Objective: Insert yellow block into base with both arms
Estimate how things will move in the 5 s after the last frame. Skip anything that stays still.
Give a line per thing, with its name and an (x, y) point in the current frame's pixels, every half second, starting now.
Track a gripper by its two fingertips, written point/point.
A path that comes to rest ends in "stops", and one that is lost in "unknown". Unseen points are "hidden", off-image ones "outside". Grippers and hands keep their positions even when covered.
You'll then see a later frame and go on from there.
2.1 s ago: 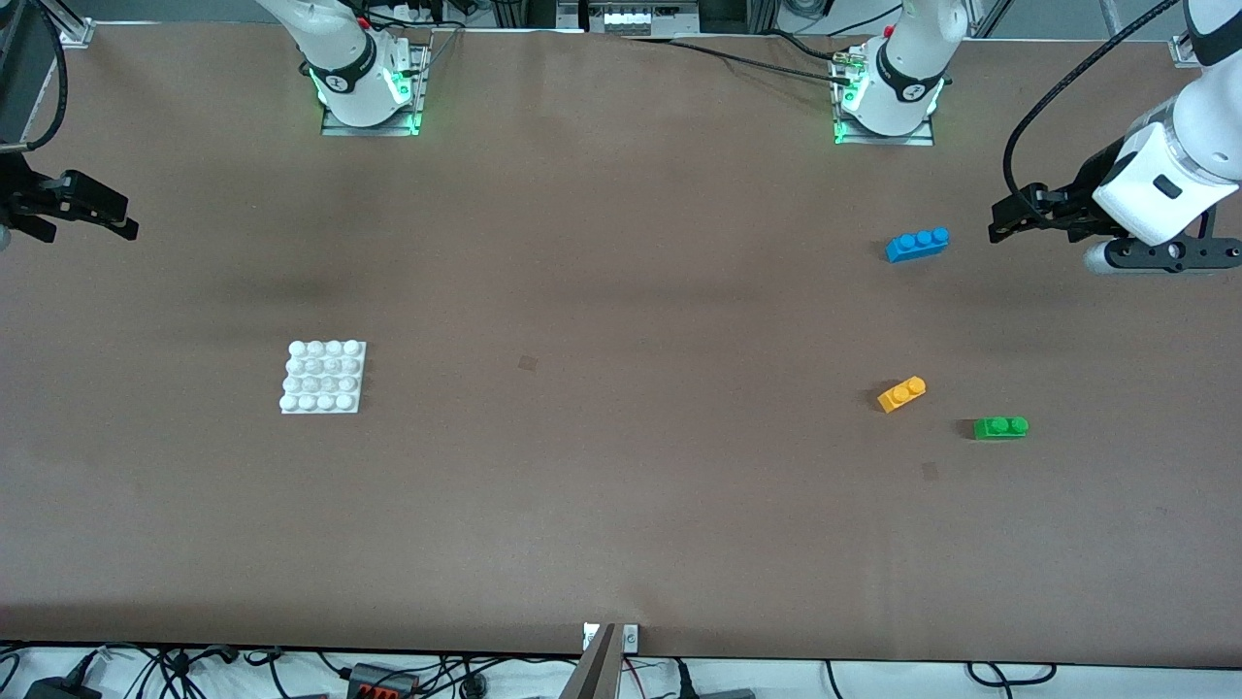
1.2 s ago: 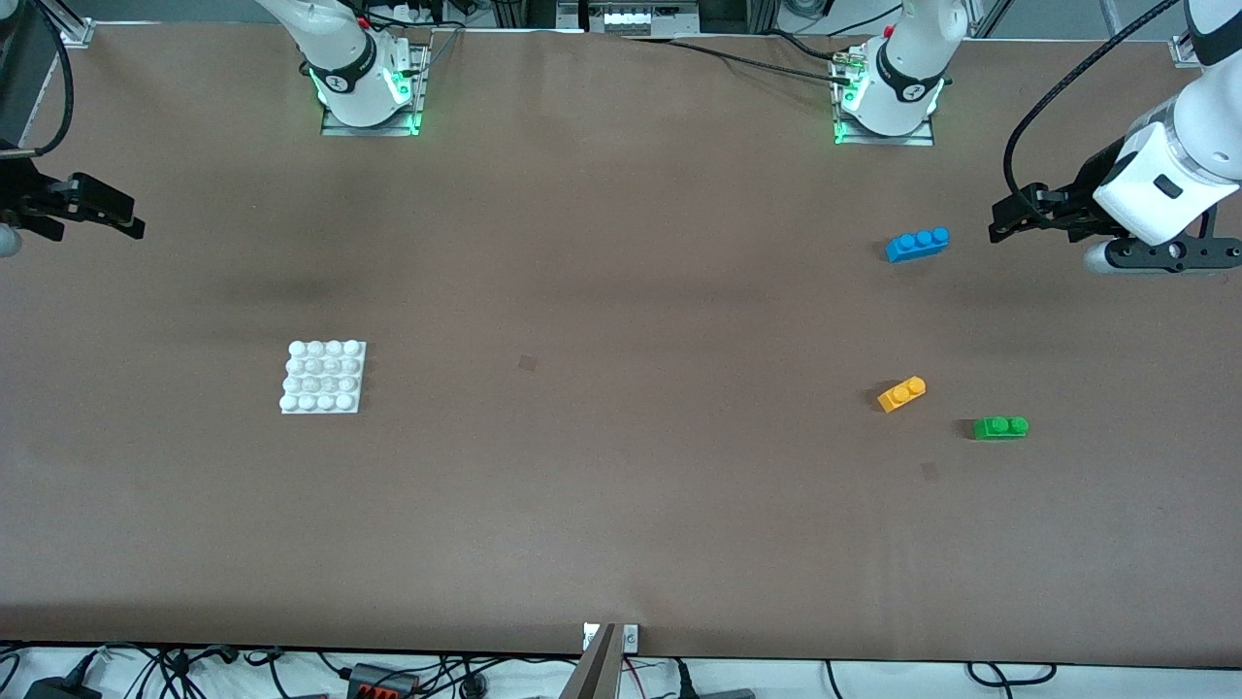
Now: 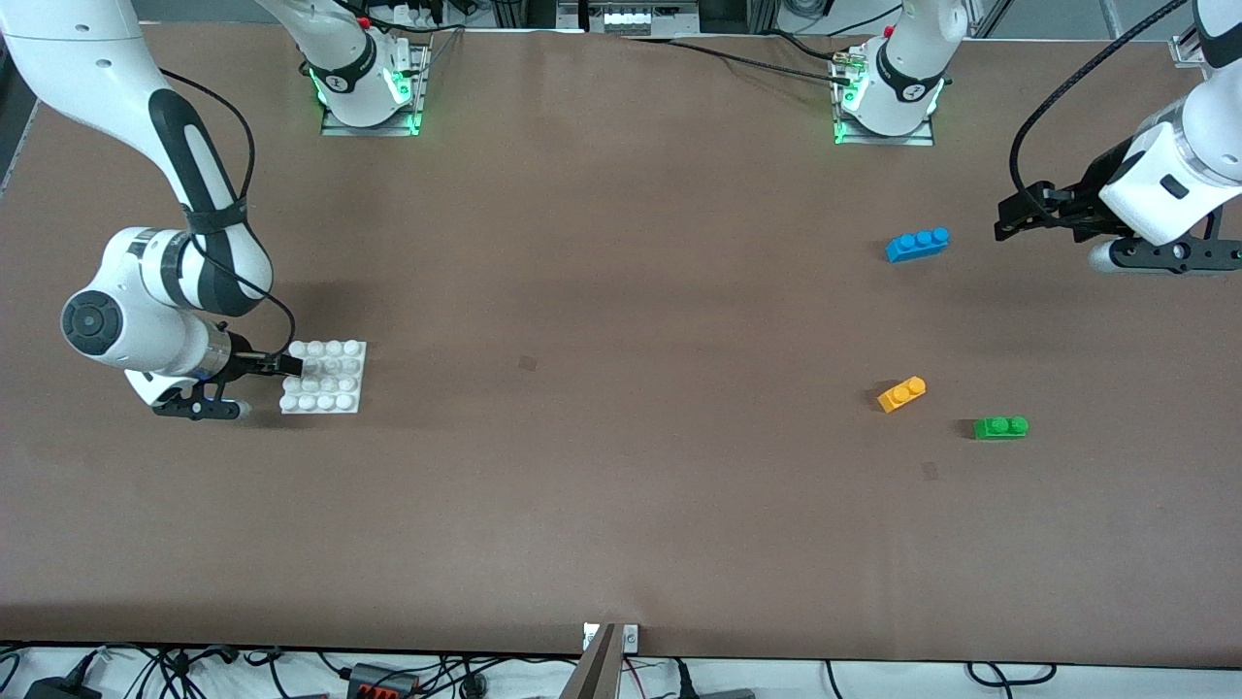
white studded base plate: (324, 377) (324, 377) (323, 378) (344, 377) (417, 373) (527, 371) (617, 374) (664, 373) stops
robot's left gripper: (999, 233)/(1071, 236) (1008, 234)/(1080, 237) (1008, 234)/(1080, 236) (1006, 234)/(1078, 236) (1004, 233)/(1076, 236) (996, 240)/(1066, 250) (943, 290)/(997, 323) (905, 351)/(944, 394) (887, 356)/(920, 400) (899, 370)/(928, 415) (897, 376)/(920, 416)
robot's right gripper: (247, 368)/(296, 371) (268, 374)/(316, 376) (284, 377)/(319, 377) (293, 378)/(326, 377) (374, 374)/(405, 370) (496, 366)/(528, 366) (587, 370)/(619, 370) (629, 372)/(658, 368) (609, 380)/(656, 376) (531, 377)/(586, 378) (355, 357)/(420, 358)

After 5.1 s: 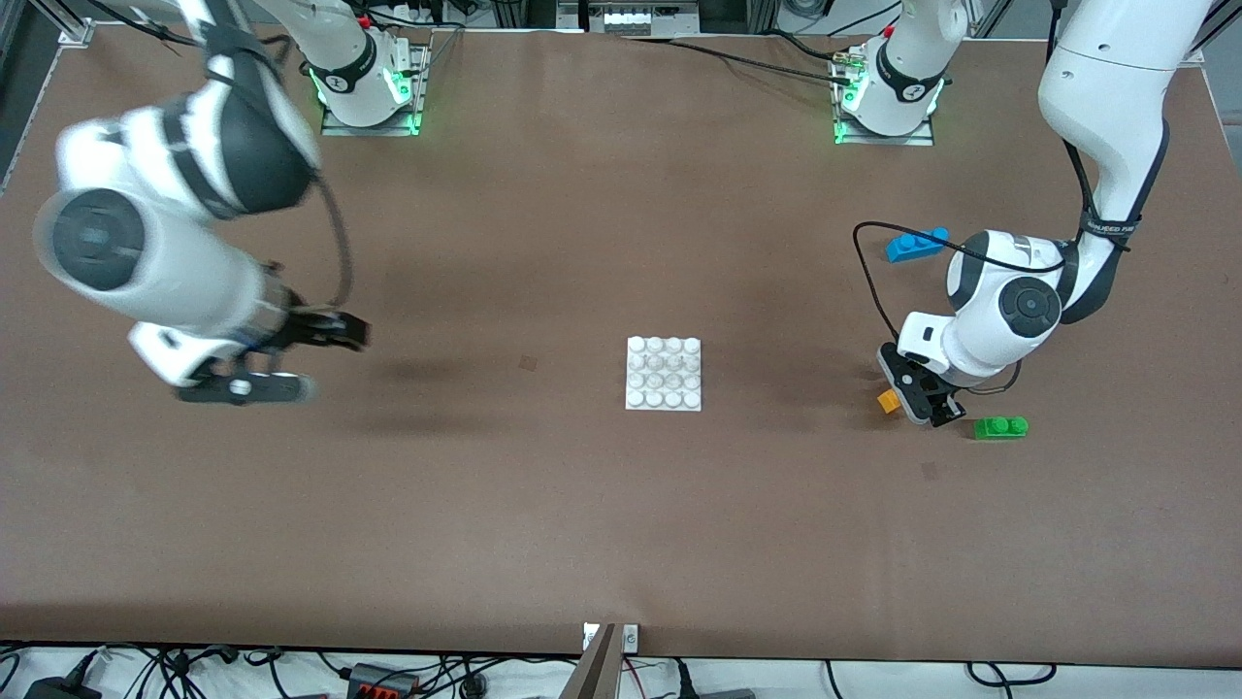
yellow block: (900, 394) (900, 396) (898, 397) (866, 383) (746, 328) (682, 343) (665, 352) stops
robot's left gripper: (897, 377)/(919, 415) (899, 388)/(910, 408) (901, 392)/(909, 409) (869, 375)/(875, 394) (760, 316)/(764, 335) (698, 328)/(700, 347) (669, 335)/(670, 354) (671, 343)/(672, 362) (670, 346)/(670, 364) (667, 350)/(667, 369) (664, 344)/(665, 373)
robot's right gripper: (288, 343)/(356, 343) (133, 293)/(207, 286) (64, 257)/(137, 259) (56, 240)/(132, 241) (70, 243)/(143, 244) stops

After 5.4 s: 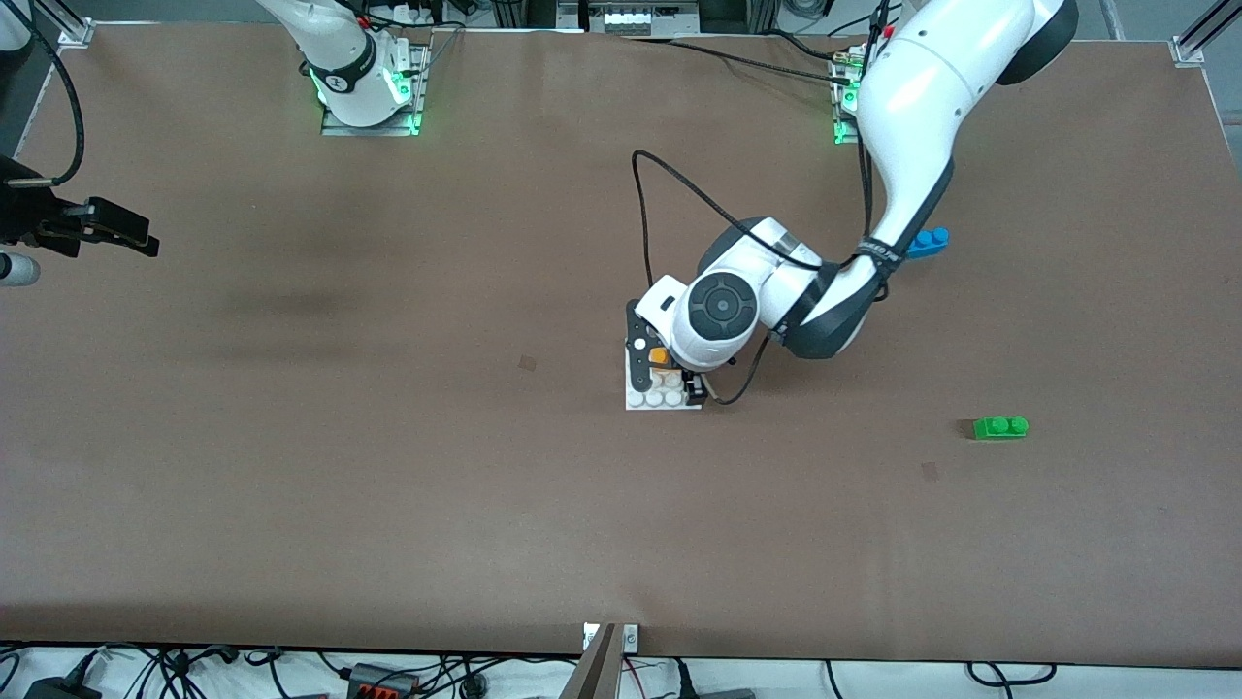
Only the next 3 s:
robot's left gripper: (683, 331)/(688, 385) (757, 357)/(774, 413) (830, 344)/(855, 403) (916, 333)/(971, 379) (1001, 262)/(1080, 273) (1008, 251)/(1082, 247) (1000, 250)/(1075, 246)

